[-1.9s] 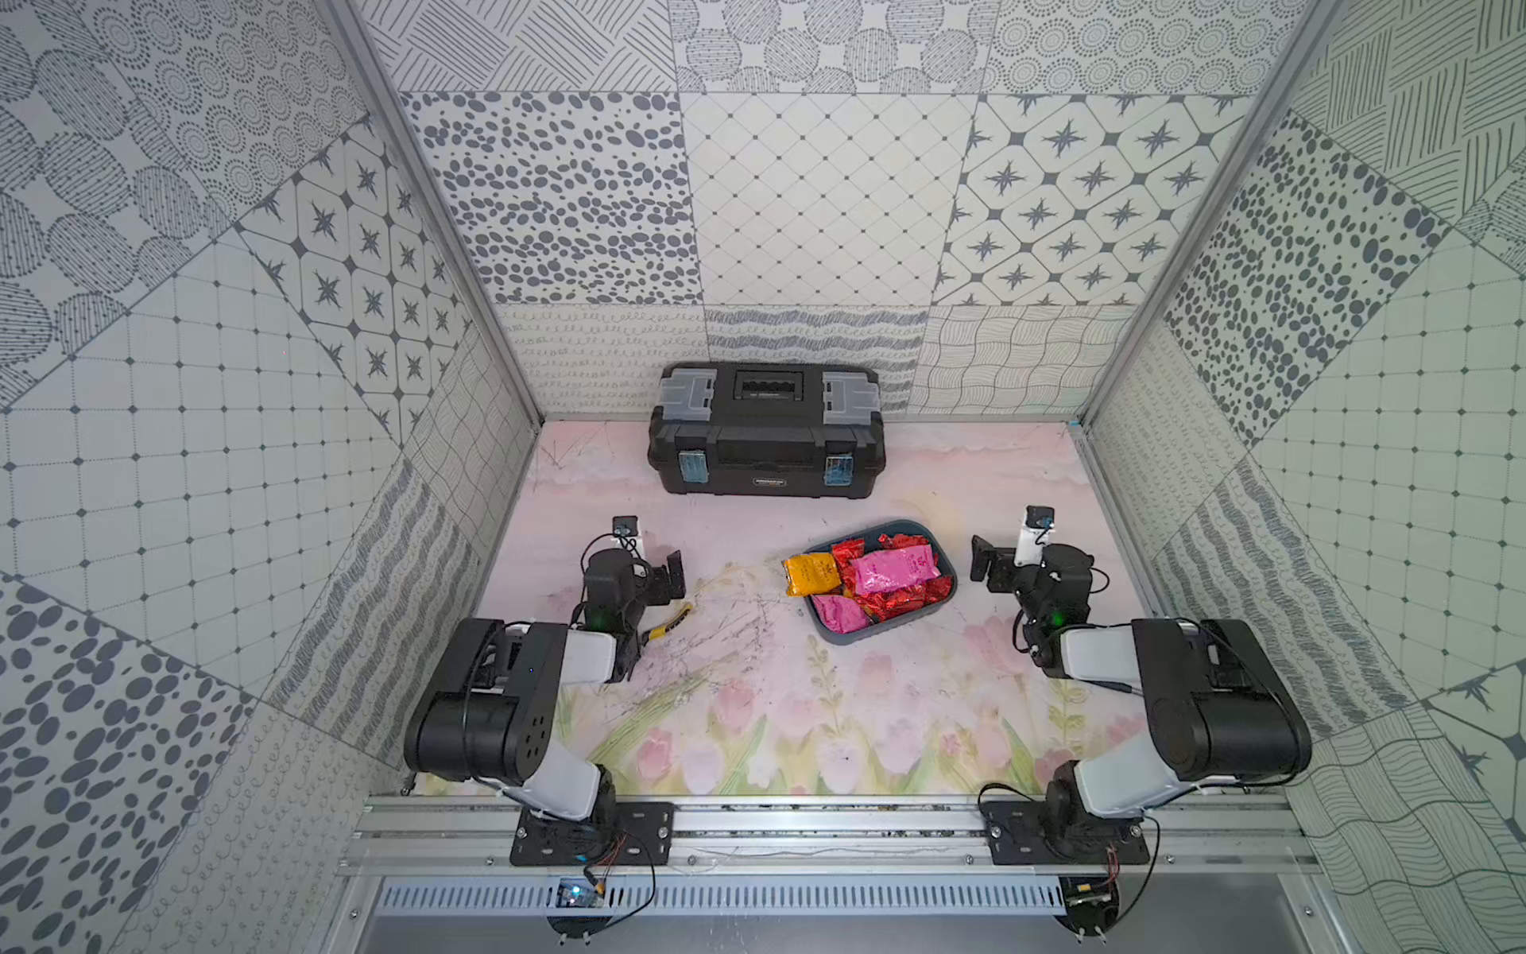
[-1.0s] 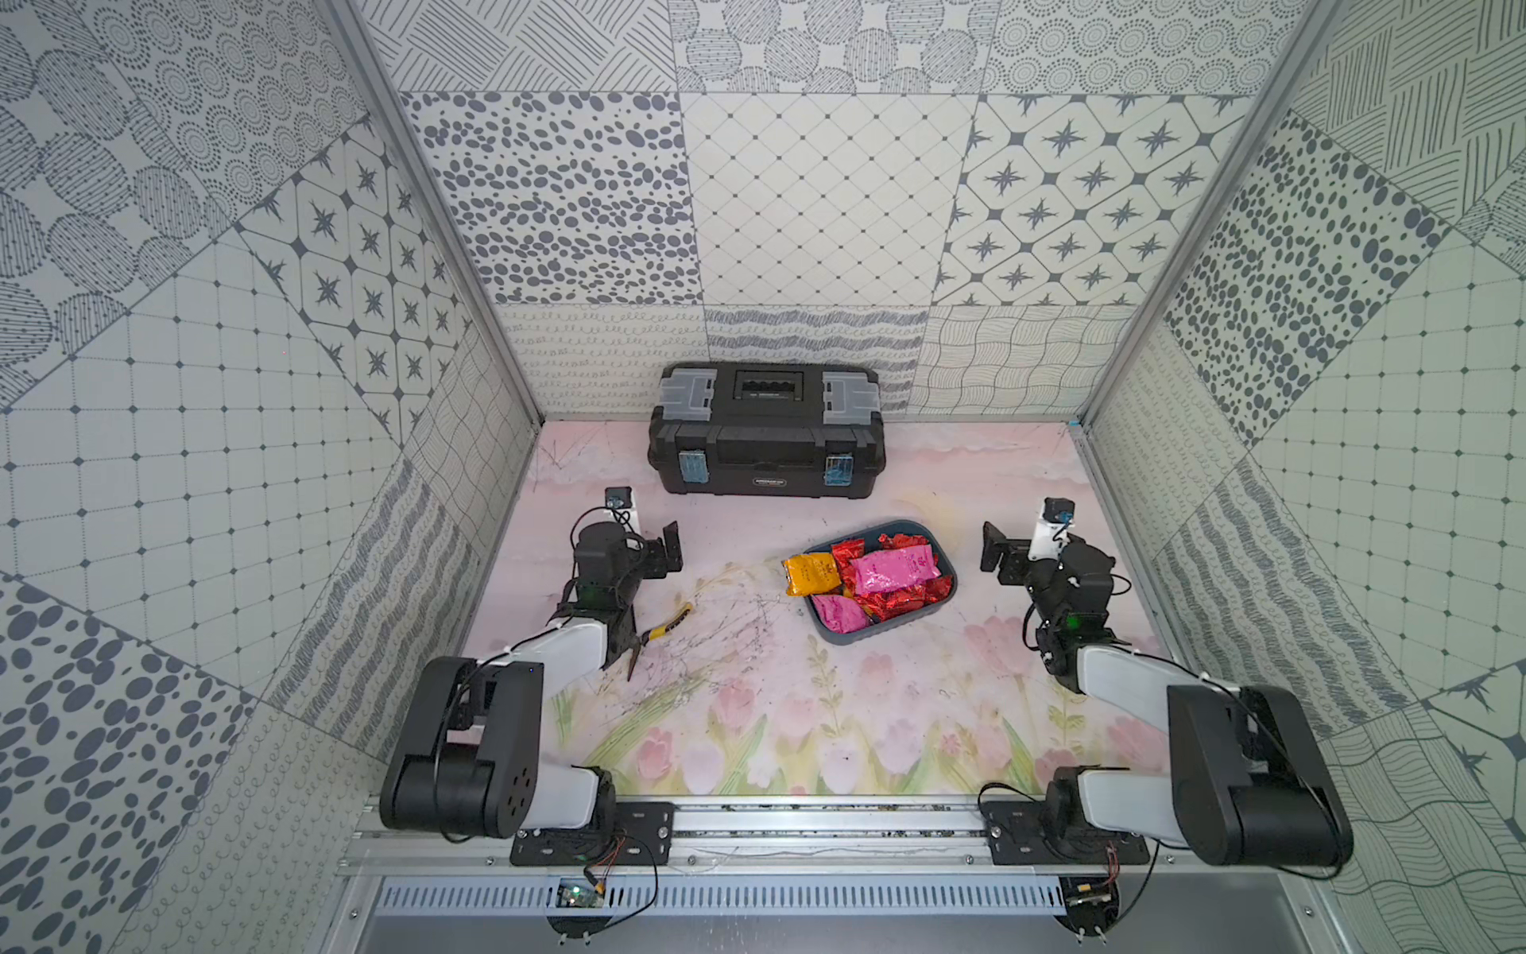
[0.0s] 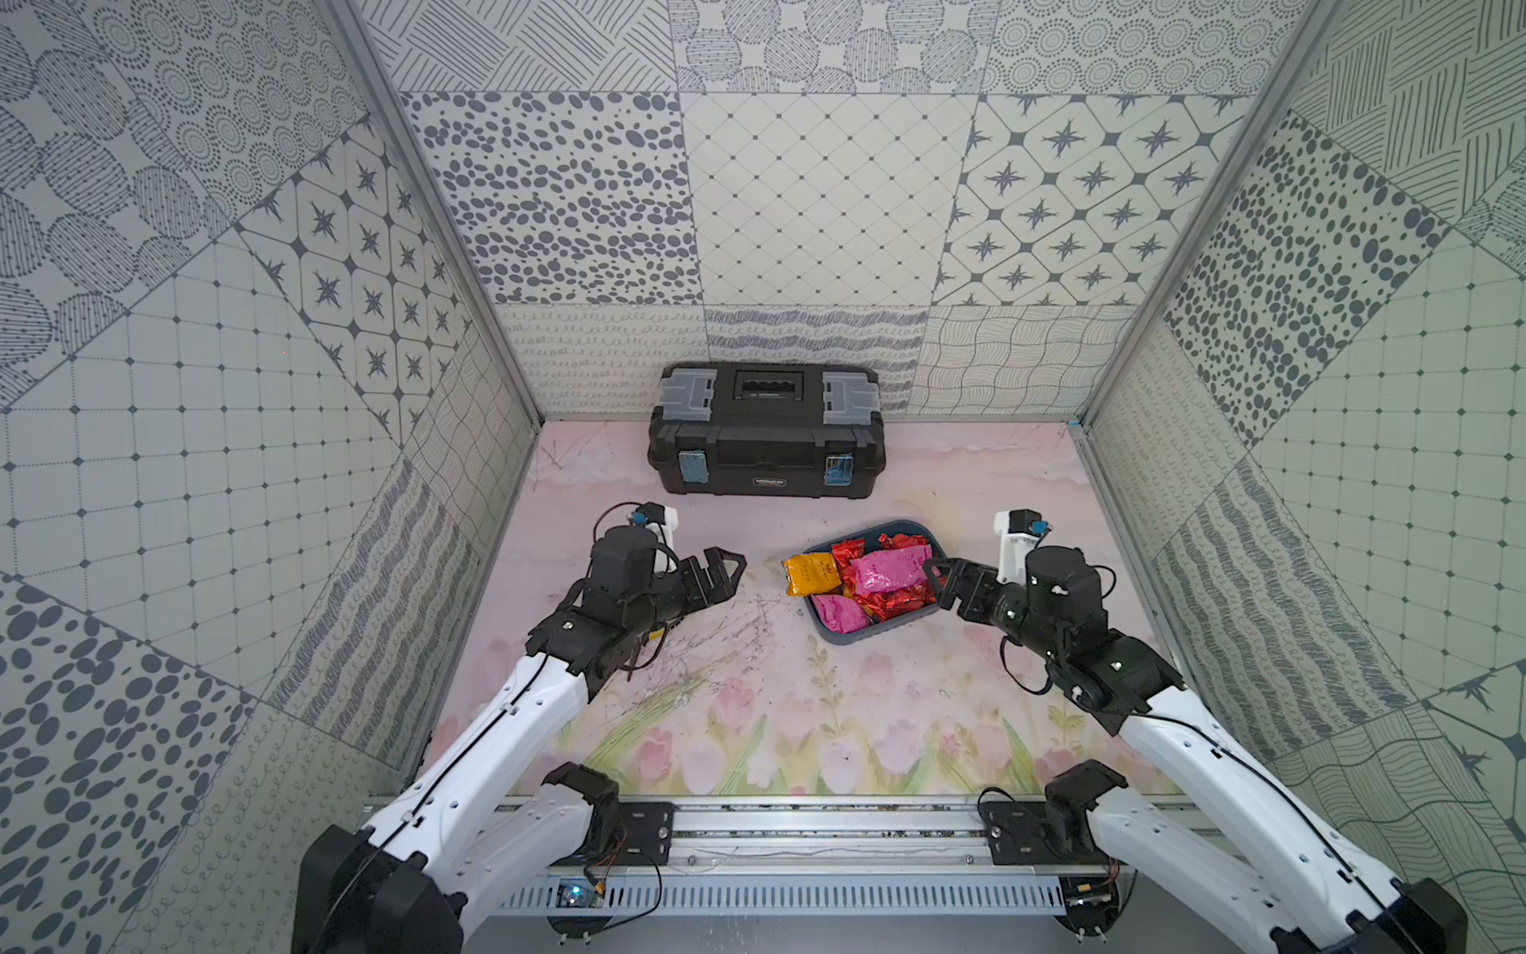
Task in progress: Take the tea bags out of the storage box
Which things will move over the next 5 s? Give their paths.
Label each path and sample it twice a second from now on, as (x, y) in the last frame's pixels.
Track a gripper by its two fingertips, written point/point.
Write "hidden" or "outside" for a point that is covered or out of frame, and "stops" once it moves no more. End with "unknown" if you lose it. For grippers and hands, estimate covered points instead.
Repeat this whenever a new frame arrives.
yellow tea bag: (811, 572) (811, 572) (811, 572) (812, 569) (808, 560) (801, 628) (791, 671) (773, 676) (750, 671) (745, 675) (751, 685)
left gripper: (741, 558)/(730, 591) (806, 563)/(804, 589) (815, 558)/(811, 584) (807, 564)/(805, 573) (803, 556)/(803, 565) (794, 625)/(789, 632) (786, 664)/(782, 674) (772, 672)/(780, 691) (736, 648)/(727, 693) (716, 643)/(705, 689) (711, 656)/(711, 686)
right gripper: (932, 563)/(937, 601) (901, 580)/(911, 613) (901, 568)/(913, 608) (908, 570)/(920, 612) (894, 584)/(918, 628) (828, 644)/(880, 671) (807, 677)/(849, 685) (790, 679)/(809, 688) (759, 675)/(771, 686) (756, 670)/(767, 690) (769, 667)/(779, 698)

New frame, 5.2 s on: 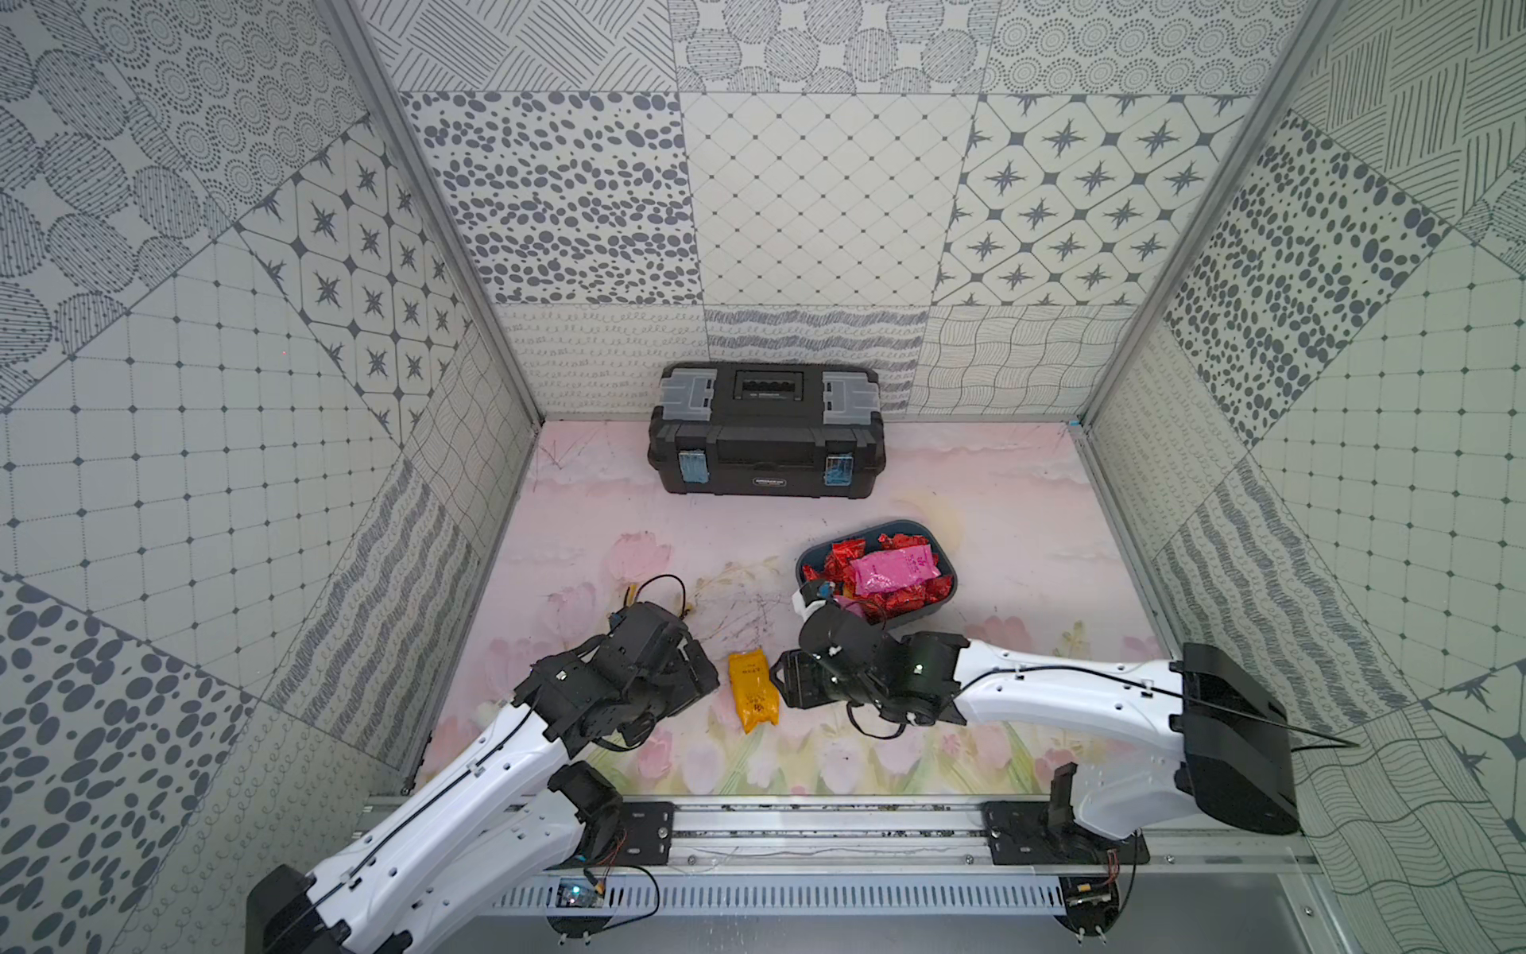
yellow tea bag: (754, 689) (754, 689) (753, 689) (744, 690) (724, 692) stops
left gripper: (708, 661)/(713, 684) (776, 687)/(743, 704) (783, 695)/(738, 704) (759, 698)/(732, 703) (748, 676)/(721, 687) (775, 608)/(777, 637) (853, 572)/(851, 597) (875, 568)/(868, 589) (872, 568)/(863, 586) (867, 569)/(859, 582) (863, 574)/(851, 588)
right gripper: (775, 665)/(785, 701) (854, 651)/(873, 690) (864, 652)/(881, 693) (867, 646)/(883, 685) (876, 621)/(890, 655) (896, 558)/(903, 587) (928, 564)/(937, 589) (940, 575)/(950, 601) (941, 580)/(953, 606) (934, 579)/(949, 606) (915, 566)/(936, 596)

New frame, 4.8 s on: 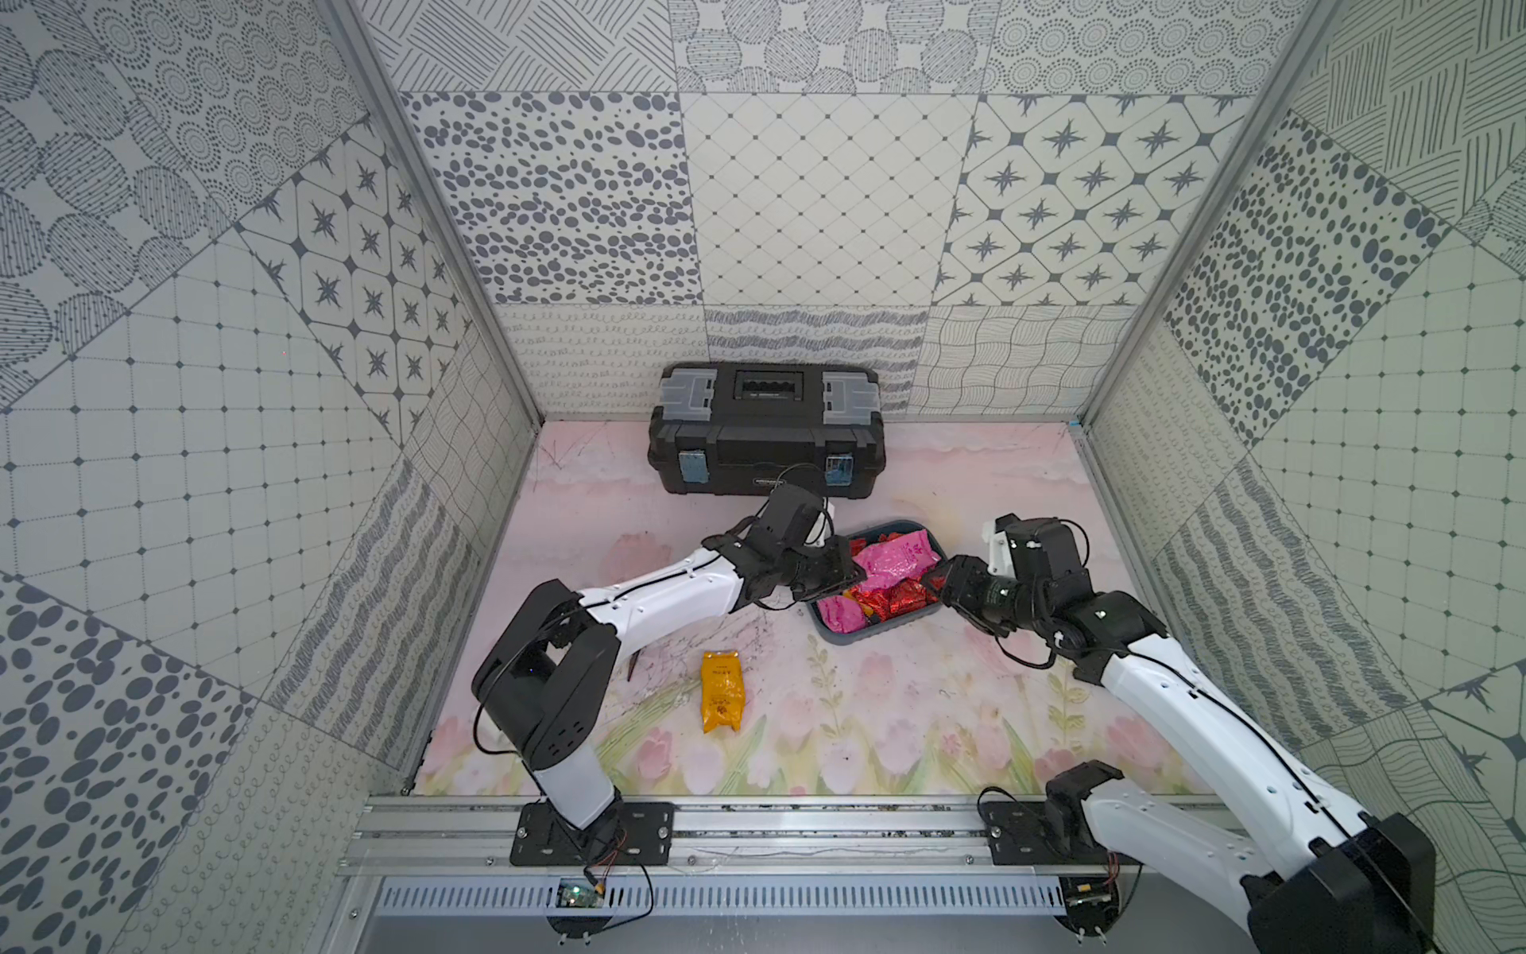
pink tea bag: (894, 560) (887, 560) (882, 567) (846, 614) (784, 681) (768, 688) stops
left gripper: (863, 570)/(856, 580) (863, 578)/(845, 598) (854, 568)/(831, 599) (804, 567)/(785, 600) (729, 592)/(716, 618) (711, 612)/(697, 638) (723, 608)/(711, 635) (741, 595)/(724, 623) (739, 599)/(722, 628) (756, 601)/(735, 632) (772, 602)/(748, 637)
right gripper: (925, 575)/(944, 603) (904, 556)/(927, 586) (896, 557)/(912, 577) (856, 598)/(865, 609) (788, 655)/(796, 667) (771, 656)/(783, 672) (786, 629)/(809, 654) (844, 602)/(863, 633) (815, 617)/(833, 635) (828, 609)/(843, 624) (841, 601)/(853, 613)

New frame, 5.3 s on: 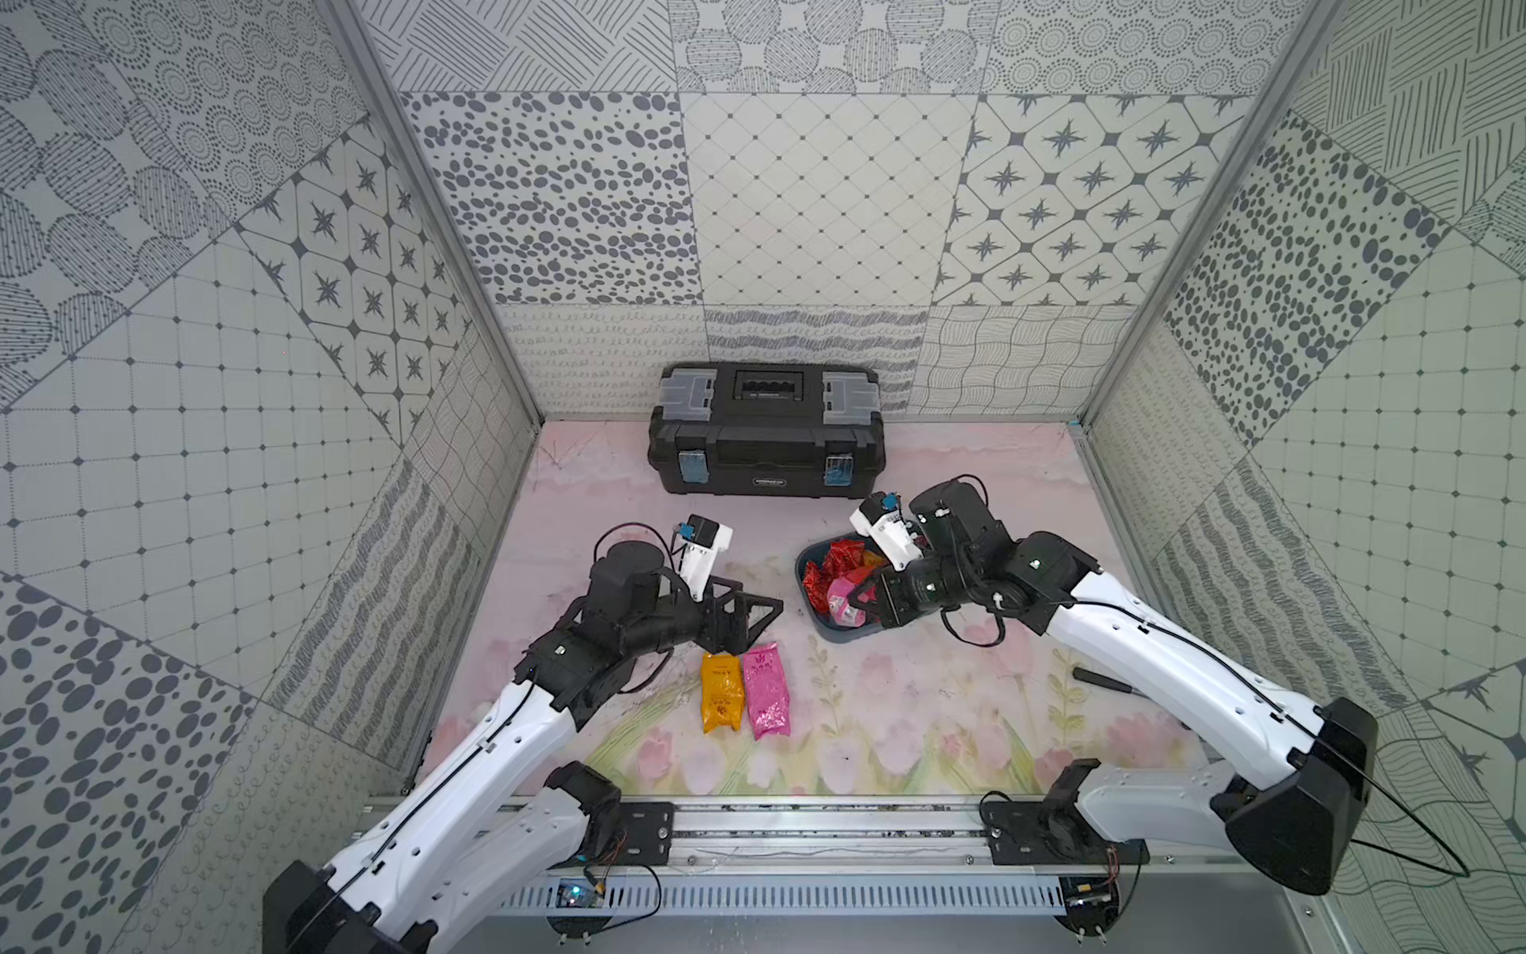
pink tea bag: (846, 601) (816, 634) (796, 659) (796, 666) (795, 662) (801, 660) (809, 684) (814, 696) stops
left gripper: (782, 603)/(756, 639) (789, 628)/(776, 656) (793, 649)/(789, 667) (792, 658)/(789, 665) (792, 653)/(788, 661) (789, 635)/(777, 654) (775, 612)/(754, 648) (760, 595)/(746, 629) (781, 596)/(768, 624) (832, 589)/(825, 617) (870, 590)/(860, 615)
right gripper: (849, 596)/(858, 606) (820, 623)/(828, 632) (798, 635)/(818, 644) (803, 635)/(826, 656) (816, 656)/(807, 683) (806, 665)/(803, 681) (810, 686)/(815, 696) (815, 684)/(824, 700) (858, 651)/(871, 676) (930, 606)/(944, 633) (939, 606)/(951, 634)

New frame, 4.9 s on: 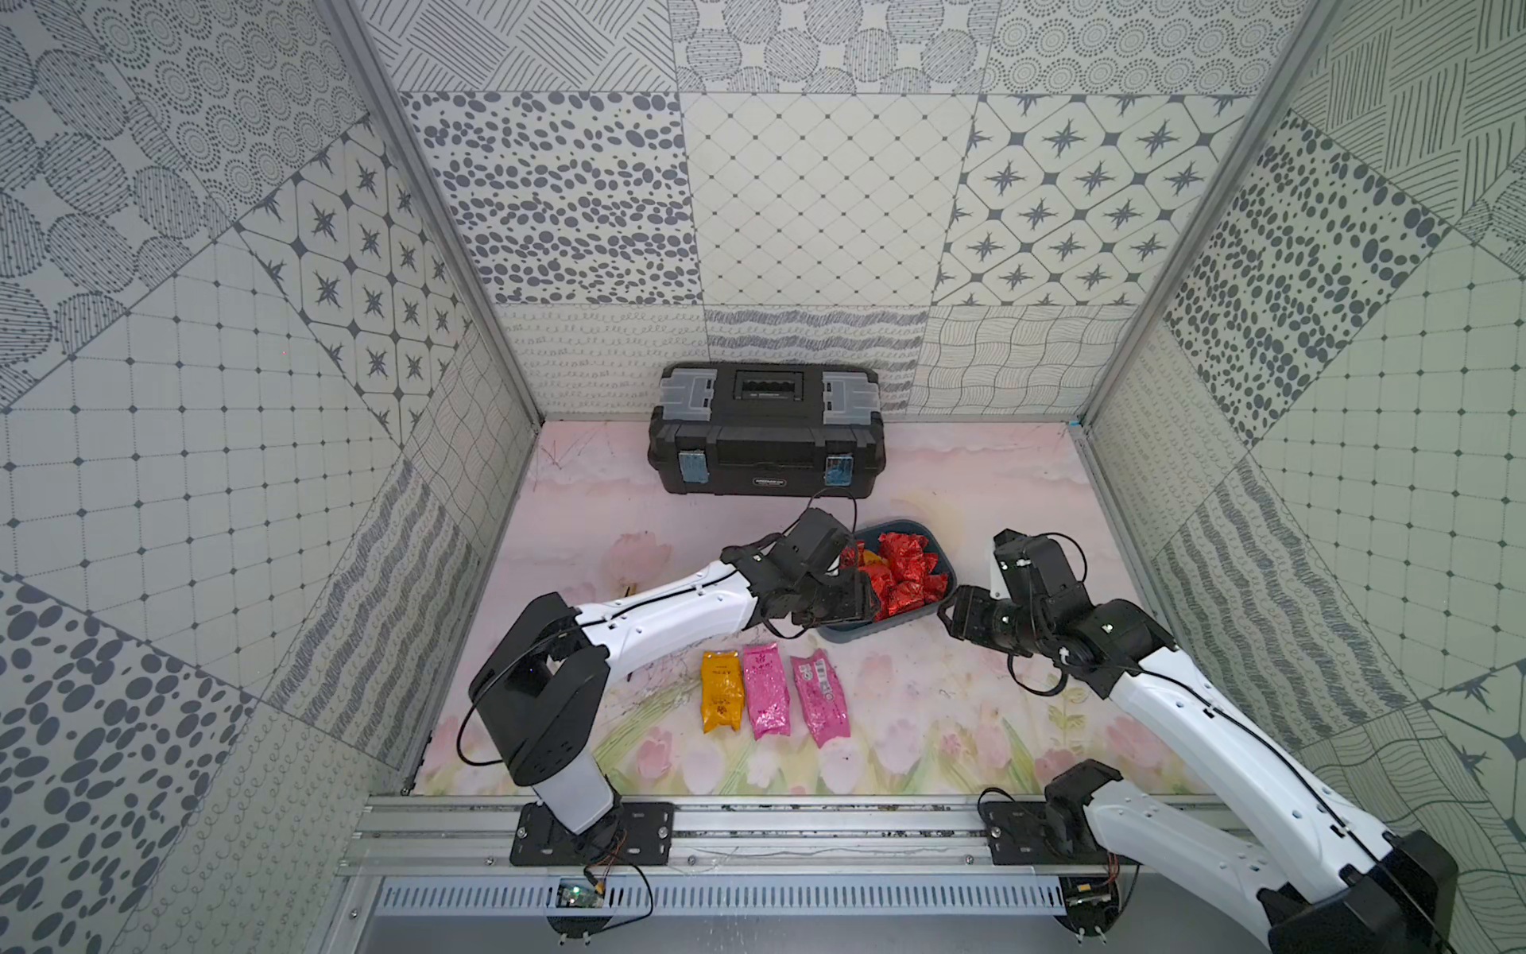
red tea bag: (875, 587) (875, 587) (877, 587) (877, 587) (871, 587) (867, 591) (873, 601) (876, 615) (877, 691) (865, 690) (863, 693)
left gripper: (870, 589)/(861, 615) (868, 594)/(856, 615) (875, 594)/(861, 613) (870, 588)/(862, 602) (856, 584)/(854, 595) (847, 585)/(847, 594) (851, 596)/(849, 604) (846, 594)/(844, 607) (812, 580)/(806, 613) (800, 586)/(787, 614) (803, 589)/(789, 615)
right gripper: (939, 606)/(951, 634) (939, 606)/(951, 634) (942, 608)/(956, 637) (937, 610)/(953, 639) (913, 604)/(938, 633) (890, 587)/(923, 616) (873, 580)/(912, 610) (877, 594)/(901, 612) (873, 658)/(883, 667) (868, 636)/(881, 652) (882, 587)/(896, 617)

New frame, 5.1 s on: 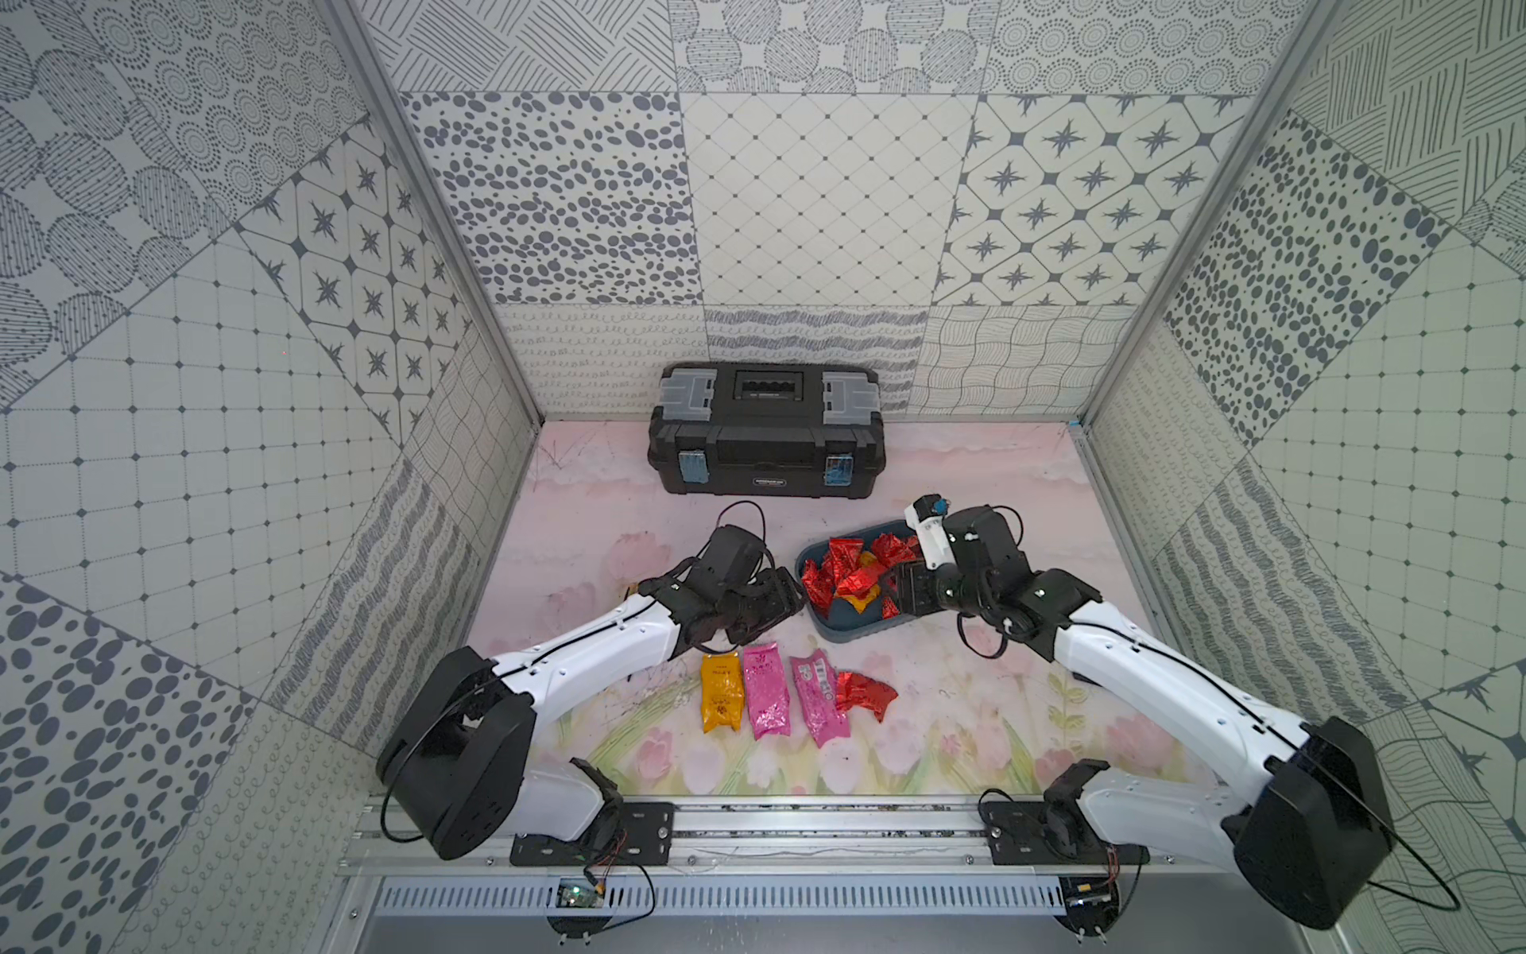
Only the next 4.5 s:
red tea bag: (846, 558) (842, 560) (839, 560) (856, 540) (900, 584) (919, 652) (918, 675) stops
blue-grey storage box: (875, 580) (875, 580) (875, 580) (888, 569) (902, 560) stops
left gripper: (804, 589)/(789, 615) (806, 591)/(792, 618) (813, 589)/(804, 606) (824, 580)/(817, 594) (838, 564)/(828, 585) (829, 558)/(819, 583) (823, 558)/(813, 584) (871, 549)/(858, 575) (921, 541)/(904, 567) (915, 554)/(896, 576)
right gripper: (885, 577)/(899, 611) (842, 546)/(856, 572) (844, 546)/(854, 563) (870, 523)/(875, 535) (912, 565)/(917, 575) (931, 628)/(936, 640) (927, 631)/(941, 656) (942, 608)/(955, 639) (958, 591)/(968, 626) (958, 593)/(968, 627)

